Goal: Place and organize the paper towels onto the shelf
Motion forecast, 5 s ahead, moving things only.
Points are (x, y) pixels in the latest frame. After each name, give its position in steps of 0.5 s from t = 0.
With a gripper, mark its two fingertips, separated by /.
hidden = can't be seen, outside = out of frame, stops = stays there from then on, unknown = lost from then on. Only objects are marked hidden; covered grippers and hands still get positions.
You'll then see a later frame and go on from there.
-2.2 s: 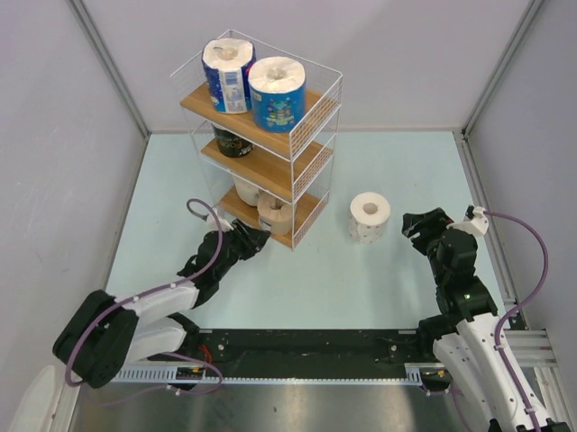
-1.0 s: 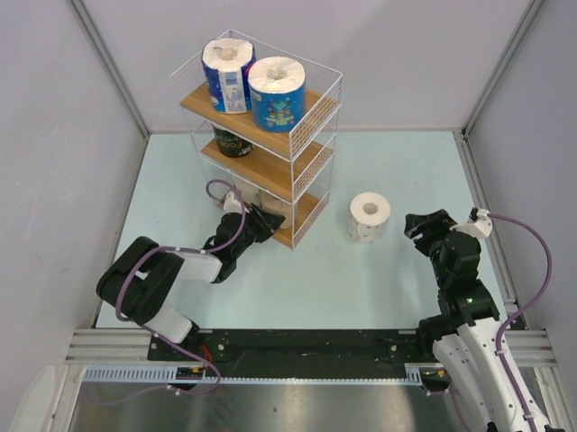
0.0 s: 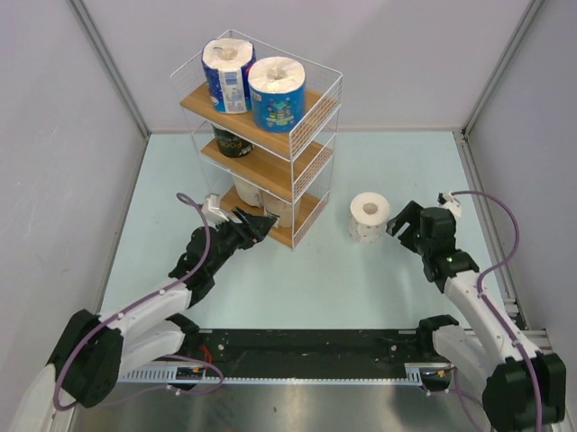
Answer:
white dotted paper roll: (369, 217) (369, 217) (368, 217) (359, 227) (320, 266) (292, 280) (285, 281) stops
robot's left gripper: (262, 223)/(274, 217) (250, 231)/(265, 225) (249, 234)/(263, 228) (247, 238)/(262, 231) (242, 237)/(258, 229) (236, 242)/(253, 234) (242, 248)/(262, 243) (256, 255)/(278, 261) (264, 262)/(285, 270) (265, 261)/(284, 268) (265, 265)/(284, 273)
robot's right gripper: (390, 222)/(411, 236) (380, 204)/(401, 217) (370, 209)/(388, 218) (373, 218)/(383, 221) (318, 270)/(327, 266) (286, 273)/(301, 265) (319, 218)/(344, 214) (339, 220)/(364, 219) (341, 219)/(367, 218) stops

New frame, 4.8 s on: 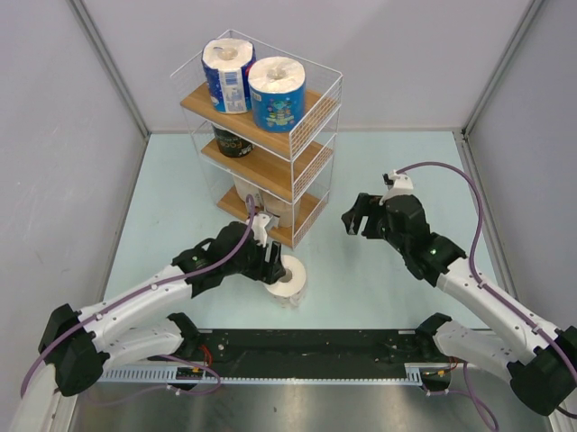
white dotted paper roll: (285, 281) (284, 280) (281, 263) (277, 239) (265, 208) (254, 180) (251, 170) (256, 162) (265, 157) (267, 155) (270, 156)
robot's left gripper: (265, 264)/(284, 272) (266, 266)/(285, 274) (271, 267)/(280, 272) (256, 227)/(267, 231) (226, 200)/(239, 200) (233, 174)/(246, 174) (229, 165)/(242, 164) (235, 154)/(247, 153) (243, 147)/(254, 146) (245, 145)/(258, 143) (247, 146)/(259, 144)
robot's right gripper: (344, 216)/(369, 217) (344, 216)/(368, 217) (344, 217)/(368, 218) (347, 218)/(372, 219) (353, 221)/(378, 223) (359, 221)/(384, 224) (365, 221)/(390, 225) (368, 222)/(393, 226) stops

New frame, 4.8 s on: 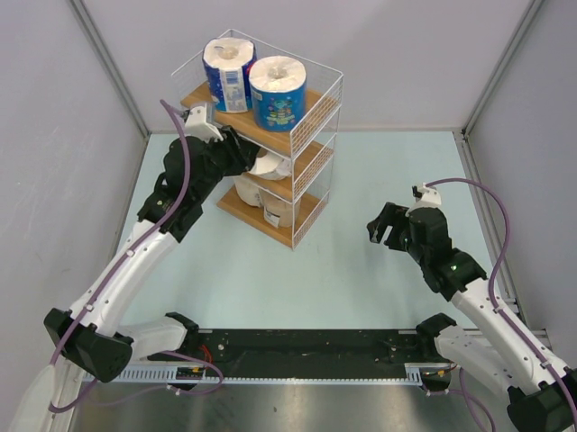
white dotted paper roll: (268, 155) (273, 157) (277, 158) (282, 155) (289, 149) stops
robot's left gripper: (245, 145)/(258, 143) (251, 148)/(262, 146) (248, 149)/(265, 147) (246, 151)/(272, 147) (245, 150)/(271, 146) (213, 153)/(232, 146) (213, 143)/(225, 134) (209, 140)/(223, 129) (212, 130)/(224, 120) (215, 125)/(227, 114) (221, 122)/(230, 115)

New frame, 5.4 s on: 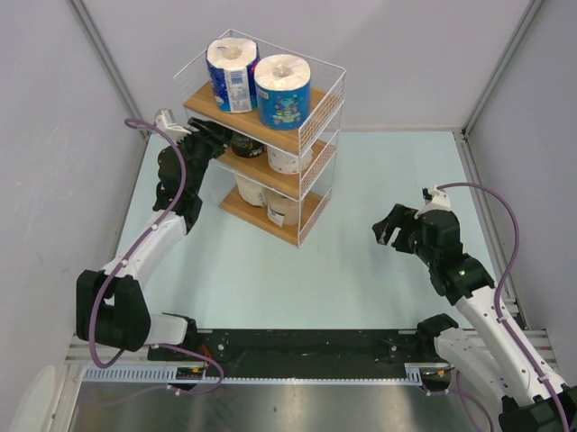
white dotted paper roll: (289, 149) (289, 149) (289, 149) (289, 149) (289, 149) (289, 149) (291, 148) (310, 136) (322, 130) stops
brown wrapped paper roll: (285, 203) (285, 203) (285, 203) (285, 203) (285, 203) (285, 203) (287, 201) (304, 193) (315, 189) stops
black wrapped paper roll: (247, 134) (248, 134) (250, 134) (251, 135) (251, 135) (251, 135) (252, 134) (267, 134) (276, 135) stops
three-tier wire and wood shelf: (267, 140) (267, 140) (267, 140) (267, 140) (267, 140) (267, 140) (268, 139) (284, 132) (297, 130) stops
dark blue wrapped paper roll: (233, 76) (233, 76) (233, 76) (233, 76) (233, 76) (233, 76) (234, 75) (254, 75) (268, 77) stops
light blue wrapped paper roll: (282, 92) (282, 92) (282, 92) (282, 92) (282, 92) (282, 92) (285, 90) (308, 78) (323, 72) stops
plain white paper roll: (253, 185) (253, 185) (253, 185) (253, 185) (253, 185) (253, 185) (254, 184) (267, 185) (275, 187) stops
robot's left gripper: (225, 123)/(233, 117) (231, 127)/(239, 121) (221, 134)/(233, 126) (199, 158)/(217, 148) (197, 195)/(219, 183) (200, 197)/(223, 186) (200, 201)/(223, 189) (198, 202)/(221, 190) (196, 205)/(218, 192) (197, 207)/(220, 195) (199, 221)/(224, 207)
robot's right gripper: (375, 226)/(399, 231) (375, 226)/(399, 231) (375, 226)/(399, 231) (374, 224)/(398, 229) (341, 225)/(362, 225) (294, 223)/(314, 216) (294, 205)/(314, 199) (336, 181)/(356, 183) (350, 176)/(370, 177) (343, 201)/(363, 193) (397, 205)/(429, 213)

